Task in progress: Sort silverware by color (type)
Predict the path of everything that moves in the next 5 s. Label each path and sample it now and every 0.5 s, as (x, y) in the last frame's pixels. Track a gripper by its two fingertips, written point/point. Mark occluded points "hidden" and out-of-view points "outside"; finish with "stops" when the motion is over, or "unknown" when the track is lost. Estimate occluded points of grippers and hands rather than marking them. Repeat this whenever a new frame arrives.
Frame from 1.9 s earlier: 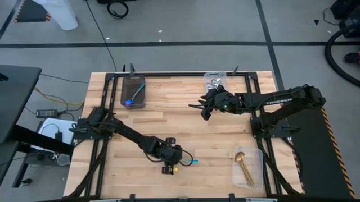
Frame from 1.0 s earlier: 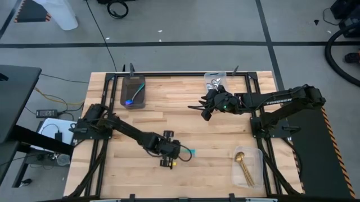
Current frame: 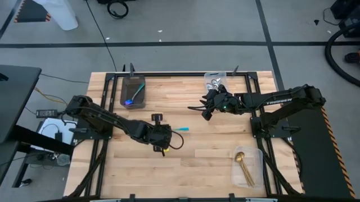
iridescent spoon with teal handle: (172, 130) (169, 119) (164, 102) (159, 88) (154, 79) (148, 74) (142, 69) (142, 79) (139, 85) stops
robot's left gripper: (166, 130)/(166, 131) (163, 120)/(163, 121) (159, 104)/(159, 104) (153, 90)/(153, 91) (148, 82)/(148, 82) (142, 75)/(143, 75) (138, 71)/(139, 72) (139, 80)/(140, 81) (137, 87)/(138, 88) stops

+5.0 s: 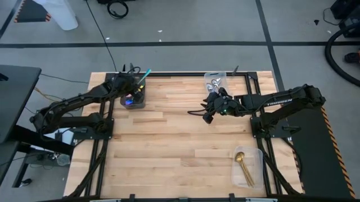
iridescent spoon with teal handle: (138, 82) (135, 85) (133, 88) (132, 90) (133, 92) (133, 93) stops
robot's left gripper: (137, 85)/(137, 86) (134, 88)/(135, 88) (133, 90)/(133, 90) (131, 93)/(132, 93) (130, 94)/(131, 94) (132, 92)/(135, 94) (138, 92)/(141, 95) (141, 99)/(143, 102) (141, 104)/(141, 106) (142, 110)/(142, 111) (144, 114)/(144, 115)
robot's right gripper: (201, 104)/(203, 101) (201, 105)/(203, 101) (201, 105)/(203, 101) (201, 105)/(203, 101) (201, 104)/(203, 101) (201, 104)/(203, 101) (202, 107)/(204, 103) (206, 104)/(207, 102) (212, 102)/(213, 102) (218, 103)/(218, 102) (222, 104)/(222, 104)

